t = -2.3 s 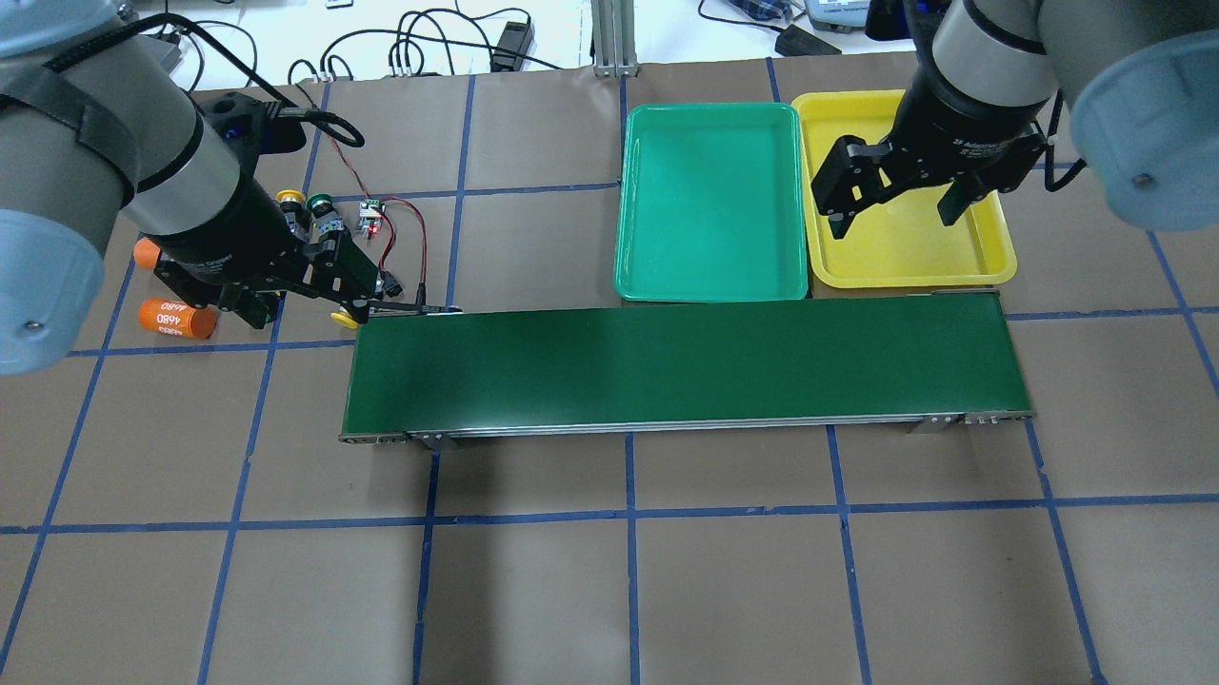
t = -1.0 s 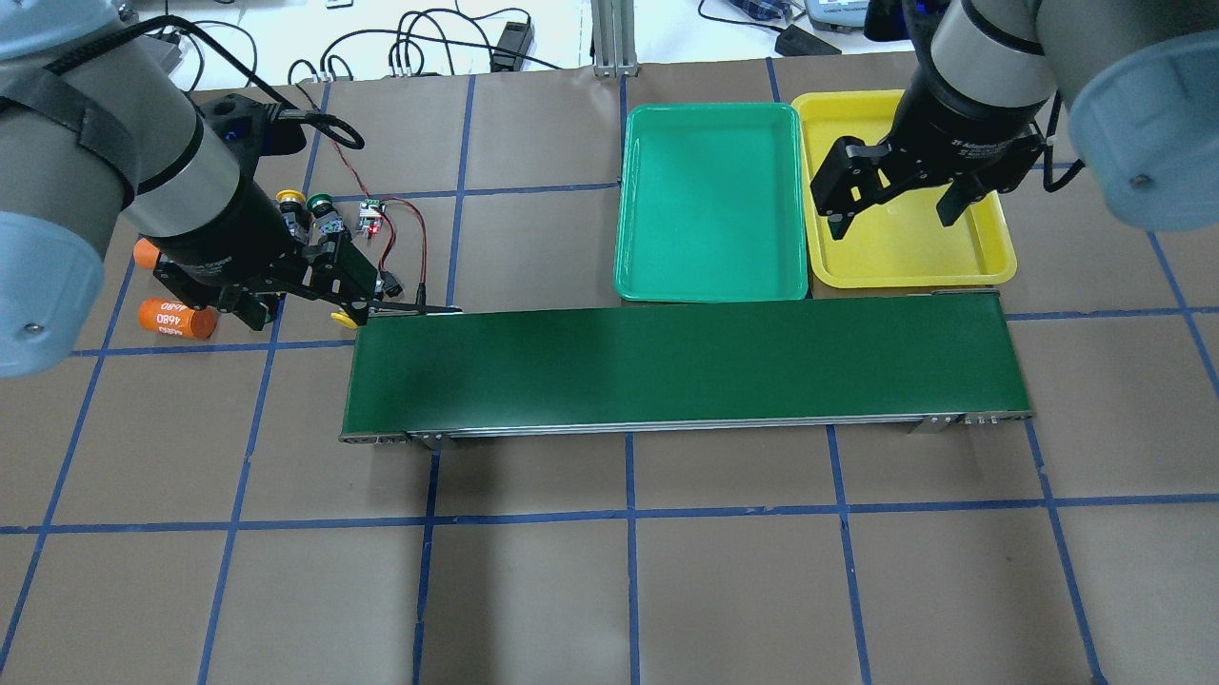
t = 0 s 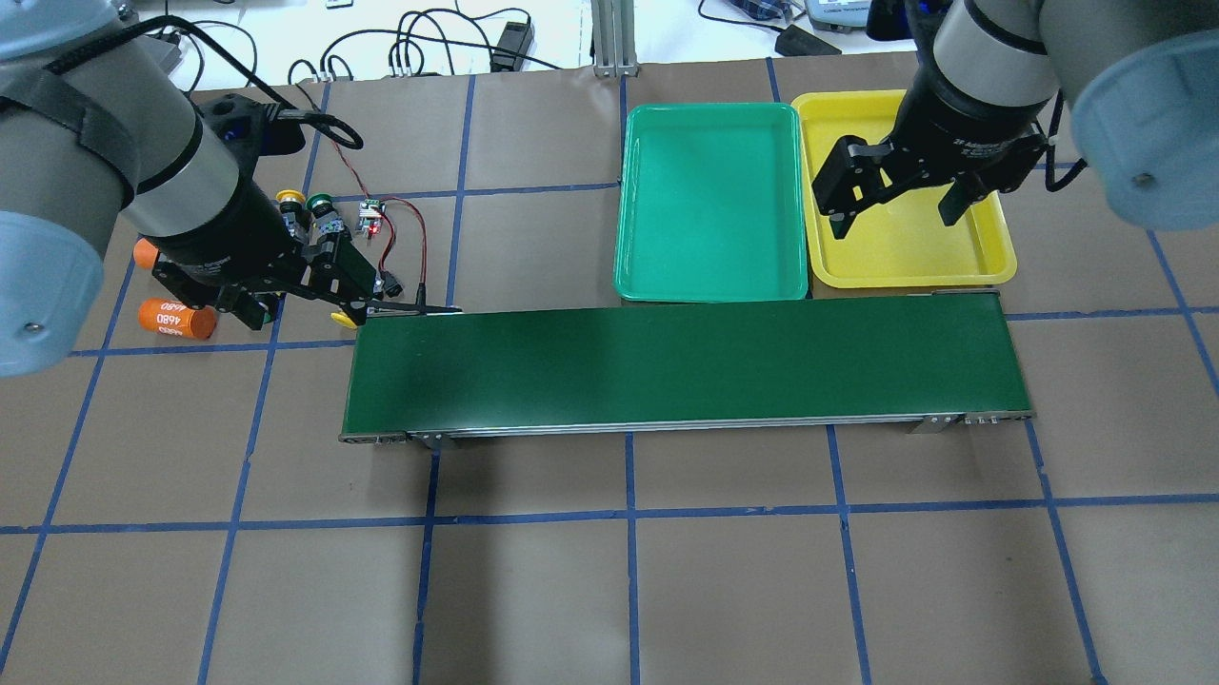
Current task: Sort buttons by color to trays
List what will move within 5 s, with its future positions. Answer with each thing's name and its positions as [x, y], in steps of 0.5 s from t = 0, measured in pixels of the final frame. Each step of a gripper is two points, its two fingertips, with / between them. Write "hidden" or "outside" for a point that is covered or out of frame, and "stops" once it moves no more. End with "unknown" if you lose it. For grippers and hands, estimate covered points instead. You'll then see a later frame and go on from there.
robot's left gripper: [266, 321]/[360, 317] [262, 321]/[356, 317] [229, 320]/[324, 314] [125, 288]/[211, 292] [75, 225]/[149, 238] [86, 184]/[152, 195] [125, 204]/[186, 206] [145, 224]/[203, 223] [140, 234]/[199, 233] [142, 237]/[199, 239] [133, 234]/[190, 240]

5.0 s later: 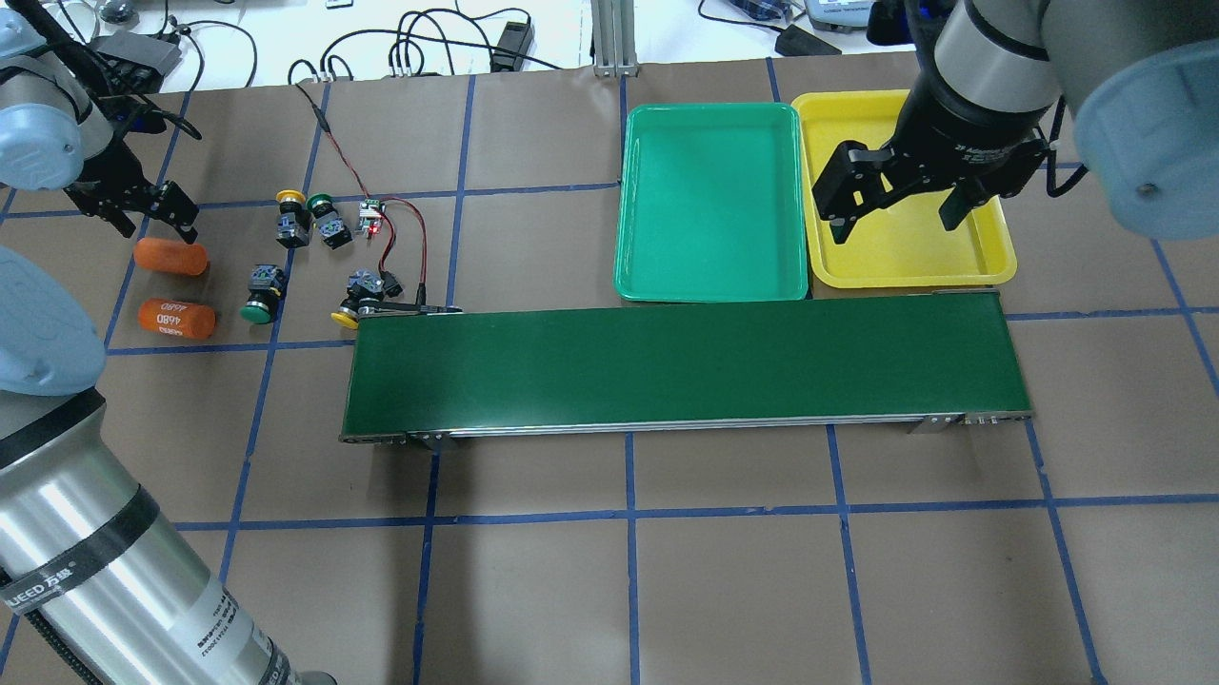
plain orange cylinder: [171, 255] [171, 255] [172, 256] [172, 252] [182, 236] [234, 254] [321, 295] [358, 328] [375, 349] [384, 350] [395, 345]
robot's left gripper: [133, 234]/[191, 240] [139, 240]/[196, 246] [148, 250]/[203, 255] [154, 252]/[205, 256] [146, 226]/[201, 226] [212, 252]/[274, 252] [305, 290]/[367, 296] [341, 325]/[401, 333] [349, 342]/[408, 349] [349, 345]/[414, 353] [337, 330]/[405, 340]

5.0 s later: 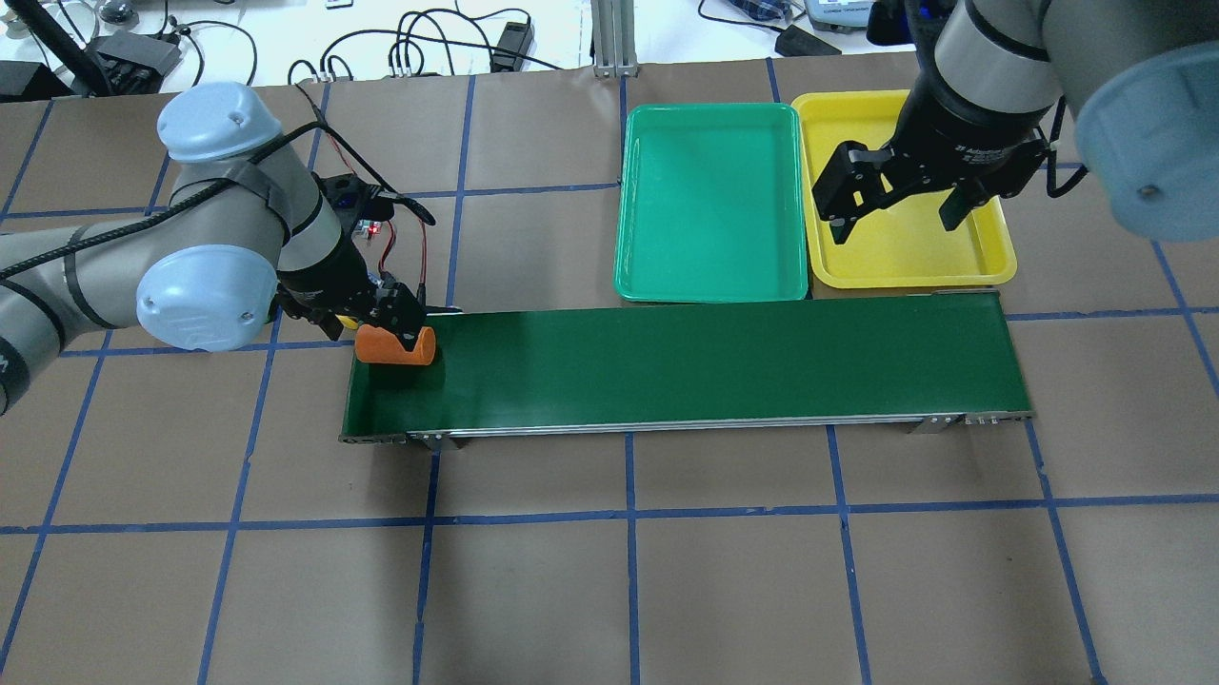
plain orange cylinder: [394, 344] [408, 347] [421, 348] [435, 348] [448, 348] [461, 348] [475, 348] [488, 346] [502, 346] [515, 346] [528, 346]
robot's left gripper: [339, 333]/[407, 342] [228, 281]/[301, 284] [138, 272]/[205, 279] [142, 287]/[202, 297] [154, 295]/[212, 305] [150, 291]/[208, 301] [148, 292]/[205, 304] [149, 295]/[206, 307] [147, 305]/[203, 317] [155, 313]/[208, 325] [152, 298]/[206, 307]

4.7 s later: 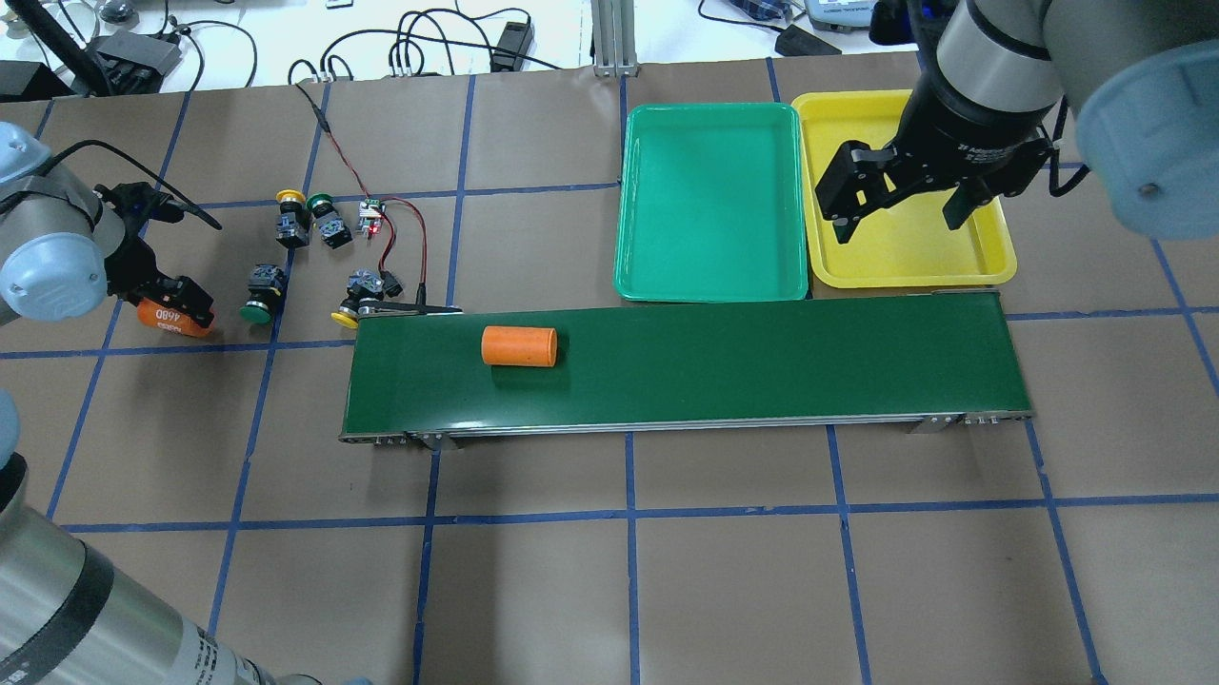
plain orange cylinder: [520, 346] [533, 346] [547, 346] [558, 346] [572, 346] [585, 345] [599, 344] [614, 344] [629, 344] [643, 344] [657, 344]
orange cylinder marked 4680: [173, 316] [190, 291] [271, 318] [346, 354] [374, 364] [384, 370] [397, 369] [412, 366] [425, 365] [440, 365] [454, 364]
robot's left gripper: [156, 311]/[207, 322] [163, 288]/[219, 296] [247, 317]/[309, 319] [326, 356]/[389, 358] [348, 364]/[411, 365] [349, 369]/[417, 371] [324, 340]/[398, 343] [233, 302]/[311, 299] [170, 289]/[241, 289] [199, 281]/[262, 281] [229, 283]/[287, 282]

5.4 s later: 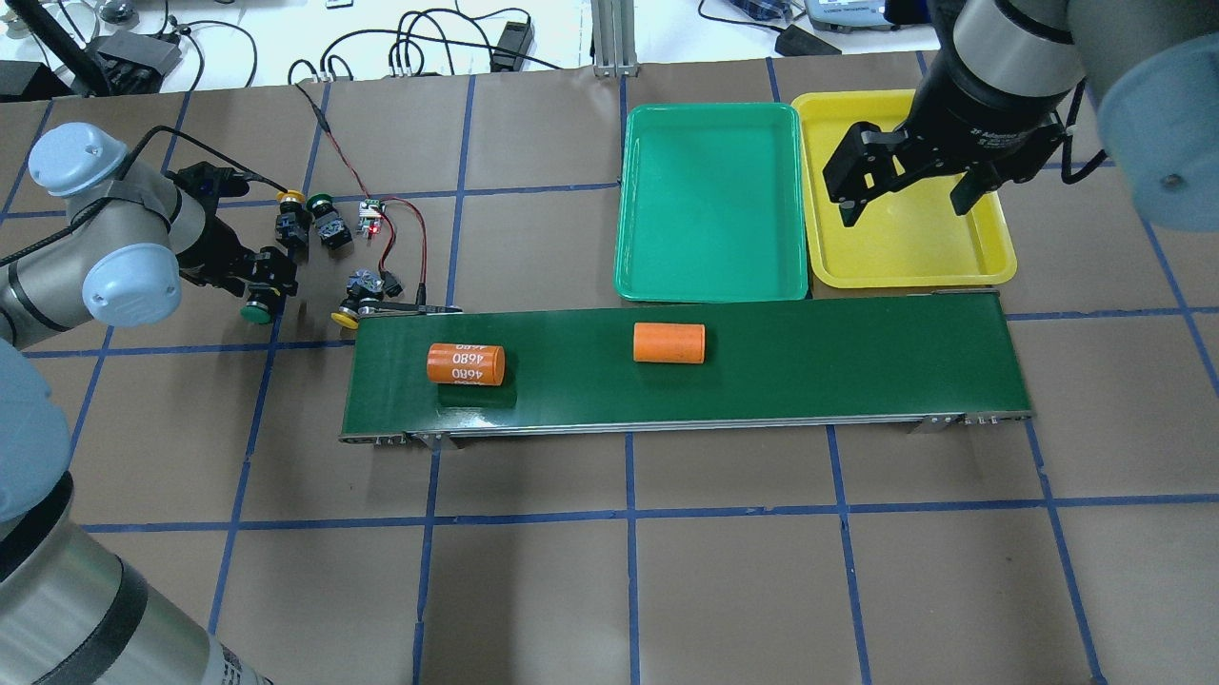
plain orange cylinder: [668, 342] [684, 342] [697, 342] [712, 341] [727, 341] [743, 341] [757, 339] [771, 339] [786, 339] [802, 338] [817, 337]
orange cylinder marked 4680: [465, 363] [480, 363] [493, 363] [508, 362] [524, 362] [538, 362] [552, 362] [567, 361] [581, 360] [596, 360] [611, 360]
green push button: [263, 295] [264, 293] [265, 277] [322, 315] [367, 359] [373, 362] [385, 366] [401, 366] [416, 364] [431, 362] [445, 362]
robot's left gripper: [244, 291]/[294, 290] [259, 292]/[285, 291] [260, 274]/[287, 275] [315, 298]/[345, 298] [367, 363]/[397, 364] [367, 353]/[396, 353] [350, 352]/[409, 348] [287, 278]/[358, 273] [223, 240]/[292, 231] [231, 252]/[292, 240] [254, 255]/[306, 245]
robot's right gripper: [849, 215]/[950, 206] [849, 179]/[949, 171] [848, 144]/[948, 136] [838, 147]/[935, 141] [837, 154]/[934, 148] [839, 159]/[937, 153] [842, 163]/[941, 157] stops

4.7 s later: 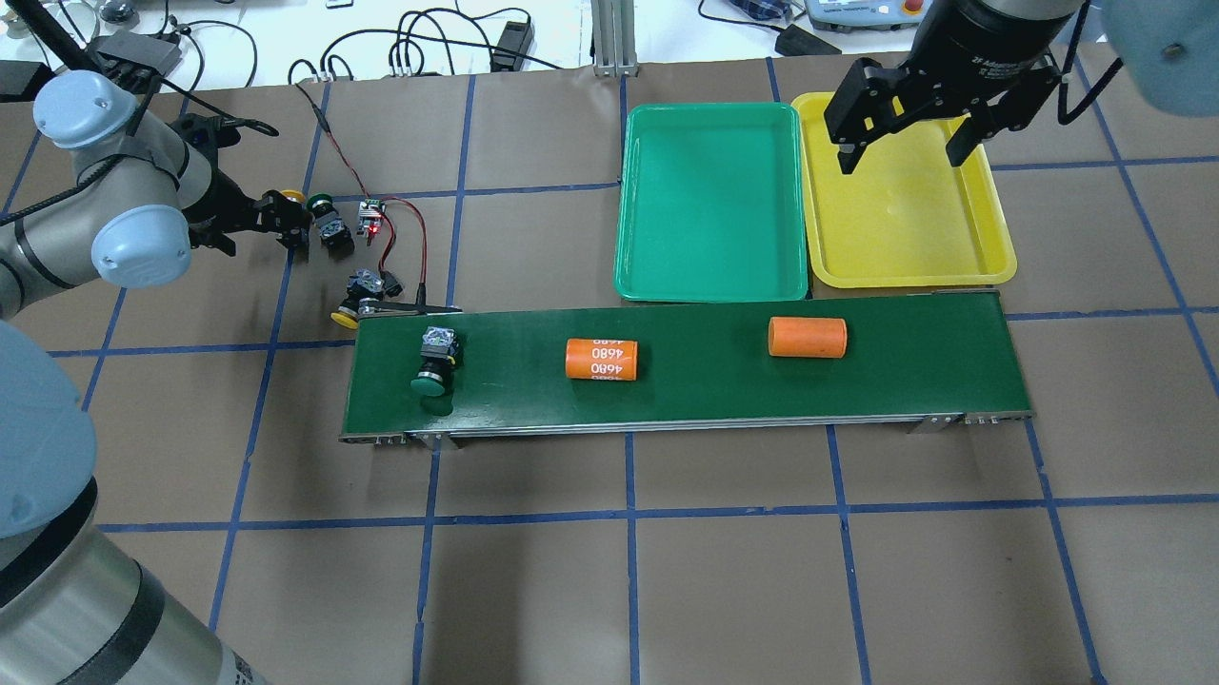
plain orange cylinder: [808, 337] [823, 337] [838, 336] [852, 335] [866, 334] [880, 333] [895, 333] [909, 331] [924, 331] [938, 330] [953, 329]
orange cylinder marked 4680: [602, 360] [617, 360] [631, 358] [646, 358] [661, 358] [675, 357] [689, 356] [703, 356] [718, 356] [732, 355] [747, 354]
green push button: [436, 362] [450, 362] [465, 361] [478, 360] [493, 360] [507, 360] [521, 360] [536, 358] [548, 358] [561, 358] [576, 358]
yellow push button: [291, 217] [291, 217] [291, 217] [291, 217] [291, 214] [291, 211] [329, 231] [355, 292] [365, 334] [379, 351] [392, 357]
robot's left gripper: [239, 251]/[298, 239] [258, 255]/[308, 245] [261, 243]/[304, 235] [267, 244]/[304, 237] [280, 244]/[306, 238] [283, 236]/[304, 232] [318, 257]/[341, 256] [339, 325]/[364, 326] [344, 368]/[369, 370] [350, 377]/[375, 378] [321, 365]/[389, 368]

